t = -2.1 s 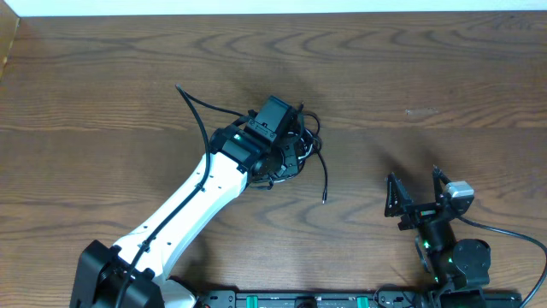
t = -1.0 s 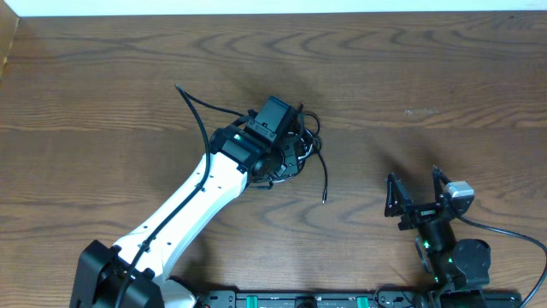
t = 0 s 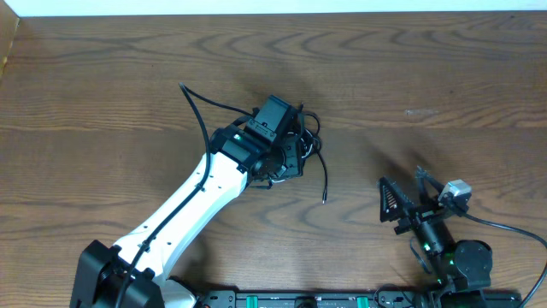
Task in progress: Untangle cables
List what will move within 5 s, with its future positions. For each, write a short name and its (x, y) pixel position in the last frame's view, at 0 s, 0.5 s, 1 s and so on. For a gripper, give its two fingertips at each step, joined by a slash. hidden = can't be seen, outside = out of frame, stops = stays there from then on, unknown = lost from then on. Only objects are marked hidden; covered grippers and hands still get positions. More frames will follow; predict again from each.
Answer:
black cable: (295, 146) (295, 146) (294, 146) (292, 146) (291, 146) (288, 149) (283, 155) (282, 160) (284, 159) (285, 157) (303, 202)
white cable: (291, 154) (291, 154) (289, 153) (287, 152) (285, 151) (284, 153) (283, 159) (280, 160) (283, 156) (301, 158) (303, 196)
robot's left gripper: (274, 165)/(299, 163) (253, 156)/(277, 149) (207, 153)/(240, 133) stops
robot's right gripper: (382, 179)/(414, 172) (366, 174)/(395, 164) (332, 136)/(342, 136) (285, 157)/(297, 166) (265, 169)/(276, 178) (266, 162)/(266, 162) (267, 148)/(267, 148) (278, 146)/(278, 146) (286, 156)/(286, 156) (334, 176)/(334, 176) (362, 196)/(362, 196)

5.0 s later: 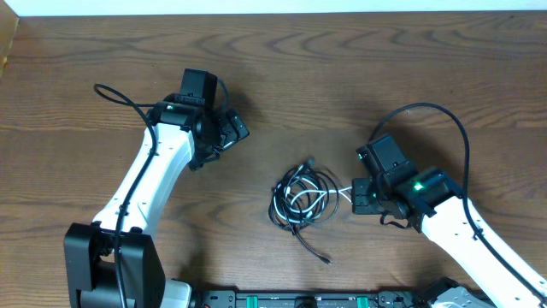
black cable: (303, 202) (323, 200) (330, 199) stops
white cable: (303, 196) (321, 197) (330, 194) (328, 195) stops
robot's left gripper: (206, 154)/(240, 132) (206, 154)/(240, 132) (212, 173)/(247, 152) (251, 174)/(290, 163) (255, 181)/(293, 171) (255, 182)/(293, 171) (255, 182)/(293, 171) (261, 183)/(299, 176) (283, 185)/(314, 183) (292, 198)/(311, 196) (293, 211)/(311, 210)
robot's right gripper: (362, 196)/(362, 196) (384, 186)/(384, 186) (378, 176)/(400, 179) (344, 181)/(356, 182) (337, 194)/(345, 195) (335, 197)/(343, 198) (338, 203)/(341, 203) stops

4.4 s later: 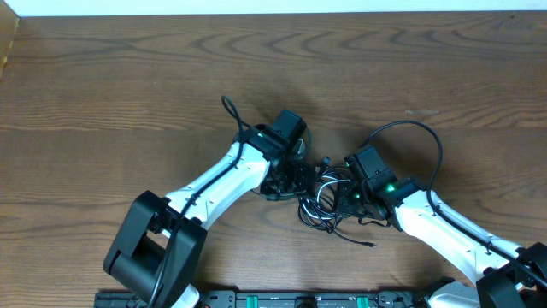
black cable: (330, 199) (330, 199) (330, 199) (328, 200) (324, 202) (299, 193) (297, 186) (306, 187) (298, 188) (285, 188) (282, 188)
white cable: (325, 198) (326, 197) (327, 197) (327, 198) (327, 201) (305, 185) (307, 172) (327, 170) (328, 175) (290, 188) (283, 191)
robot's left gripper: (292, 196)/(314, 195) (293, 207)/(311, 205) (297, 216)/(311, 216) (295, 221)/(308, 221) (294, 222)/(296, 222) (257, 215)/(258, 215) (246, 210)/(248, 209) (246, 209)/(248, 209) (218, 208)/(220, 207) (212, 208)/(213, 207) (212, 208)/(213, 207)
robot's right gripper: (339, 203)/(339, 203) (339, 203)/(339, 203) (339, 203)/(339, 203) (339, 203)/(339, 203) (339, 203)/(339, 203) (315, 185)/(315, 185) (337, 156)/(337, 156) (384, 149)/(384, 149) (419, 155)/(419, 155) (417, 173)/(423, 180) (367, 182)/(388, 193)

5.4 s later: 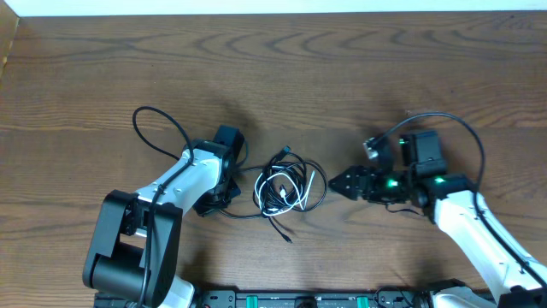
white cable: (283, 191) (281, 190) (281, 182) (292, 179) (301, 178) (309, 182) (307, 191) (302, 196) (297, 197) (301, 198) (307, 194)
robot's right gripper: (330, 184)/(349, 188) (294, 187)/(312, 189) (287, 170)/(287, 170) (311, 161)/(311, 161) (351, 170)/(351, 170) (374, 185)/(374, 185) (361, 212)/(361, 212) (348, 211)/(348, 211) (336, 214)/(336, 214) (355, 223)/(355, 223) (398, 204)/(398, 204)

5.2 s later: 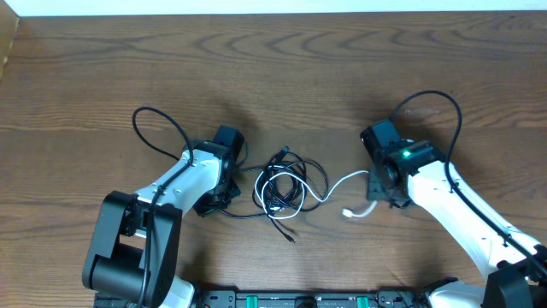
black cable: (282, 188) (282, 188) (282, 188) (282, 188) (282, 188) (282, 187) (297, 201) (304, 204) stops
white cable: (309, 192) (301, 191) (293, 189) (288, 190) (283, 191) (287, 185) (318, 196) (335, 195) (332, 198) stops
robot's right gripper: (376, 189)/(406, 192) (328, 188)/(353, 192) (306, 199)/(327, 204) (297, 205)/(314, 213) (288, 208)/(293, 211) (312, 198)/(312, 198) (392, 206)/(392, 206) (451, 211)/(451, 211) (456, 198)/(458, 200) (403, 180)/(437, 207) (354, 182)/(391, 197)

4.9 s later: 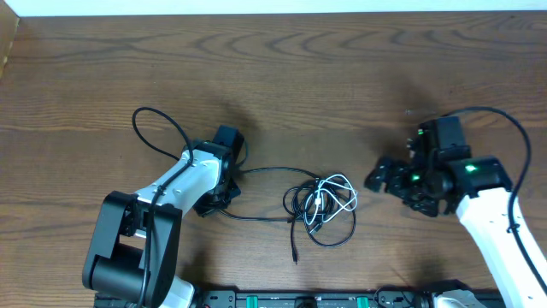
black cable: (306, 206) (306, 206) (307, 207) (314, 208) (320, 209) stops
robot's left gripper: (213, 207)/(214, 207) (213, 207)/(214, 207) (219, 208)/(220, 208) (248, 192)/(269, 188) (285, 201)/(306, 200) (297, 203)/(318, 204) (300, 197)/(321, 197) (298, 198)/(320, 199) (298, 201)/(319, 202) (297, 205)/(317, 206) (293, 201)/(310, 202)
robot's right gripper: (364, 181)/(401, 198) (339, 191)/(368, 200) (352, 200)/(352, 200) (352, 198)/(352, 198) (350, 197)/(355, 199) (333, 193)/(372, 204) (333, 193)/(372, 204) (333, 193)/(372, 204) (331, 190)/(370, 200) (327, 193)/(366, 204) (337, 205)/(355, 211)

